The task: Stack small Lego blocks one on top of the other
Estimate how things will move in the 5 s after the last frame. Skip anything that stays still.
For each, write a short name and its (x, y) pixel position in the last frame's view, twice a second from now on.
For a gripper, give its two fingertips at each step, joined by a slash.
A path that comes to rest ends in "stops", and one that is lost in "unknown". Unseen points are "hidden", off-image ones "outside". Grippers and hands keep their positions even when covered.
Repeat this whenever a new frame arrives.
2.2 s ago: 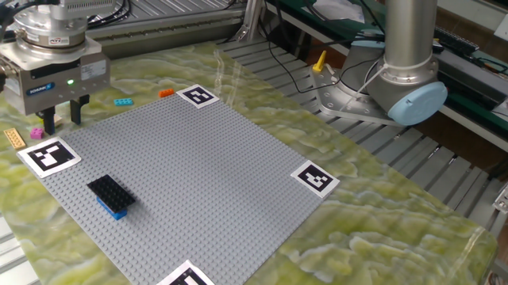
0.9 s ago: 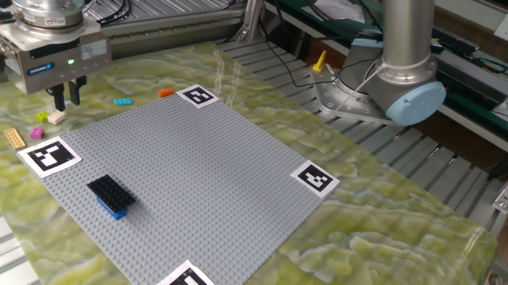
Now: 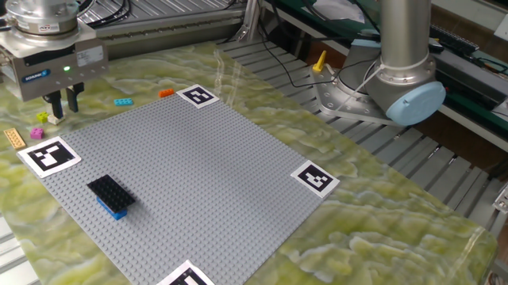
robot gripper: (60, 118)/(75, 112) (70, 117)/(87, 111) (84, 116)/(101, 109) (66, 113)/(88, 107) (52, 112)/(82, 106) (58, 111)/(88, 105) (59, 114)/(89, 108) (66, 112)/(96, 104) (79, 108)/(109, 100) (80, 111)/(113, 101) (72, 118)/(110, 107)

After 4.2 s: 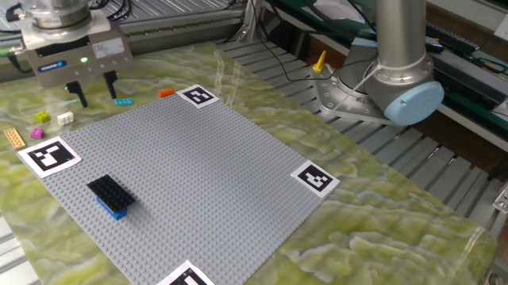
white Lego brick: (65, 119) (65, 118) (66, 118) (66, 118) (65, 119) (61, 117) (53, 116) stops
robot gripper: (85, 107)/(114, 98) (77, 114)/(112, 104) (69, 120)/(109, 109) (63, 126)/(108, 113) (70, 125)/(114, 111) (69, 120)/(113, 107) (59, 116)/(104, 105) (41, 112)/(88, 103) (40, 110)/(87, 102) (49, 109)/(85, 103) (49, 114)/(82, 108)

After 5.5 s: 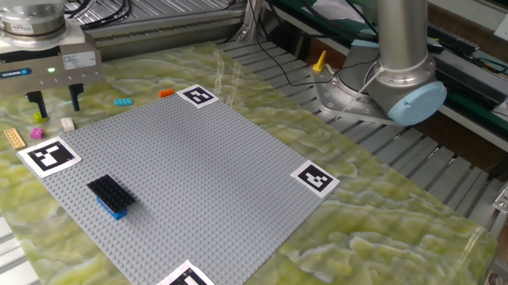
robot gripper: (44, 117)/(77, 111) (44, 117)/(78, 111) (52, 115)/(85, 108) (52, 123)/(82, 117) (56, 127)/(76, 123) (48, 126)/(82, 120) (53, 127)/(84, 122) (58, 127)/(80, 123) (60, 129)/(79, 126) (64, 128)/(79, 126) (64, 125)/(79, 123)

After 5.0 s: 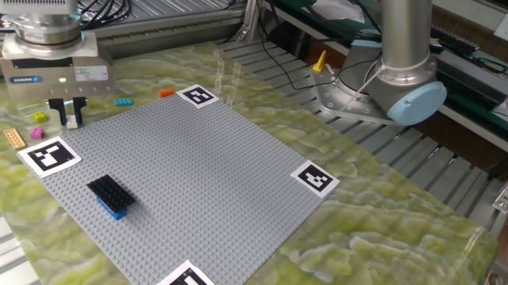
white Lego brick: (71, 122) (73, 120) (77, 125) (88, 142) (92, 159) (93, 172) (97, 179) (101, 185) (105, 189) stops
robot gripper: (64, 125)/(79, 123) (66, 121)/(81, 122) (71, 125)/(86, 129) (83, 140)/(95, 146) (87, 157)/(98, 164) (89, 170)/(100, 179) (93, 177)/(103, 186) (97, 182)/(108, 191) (101, 186)/(111, 196) stops

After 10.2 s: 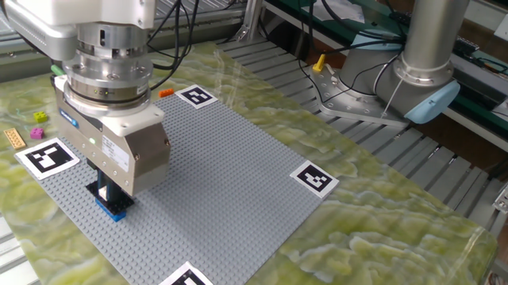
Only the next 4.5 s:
white Lego brick: (106, 192) (105, 192) (104, 193) (103, 193) (102, 193) (102, 193) (94, 188) (87, 187) (68, 208) (64, 212)
robot gripper: (102, 189)/(113, 199) (101, 190)/(112, 200) (100, 190)/(111, 200) (99, 191)/(110, 201) (98, 191)/(110, 201) (98, 191)/(110, 201) (92, 183)/(104, 194) (90, 175)/(105, 188) (92, 175)/(100, 181) (82, 175)/(88, 181)

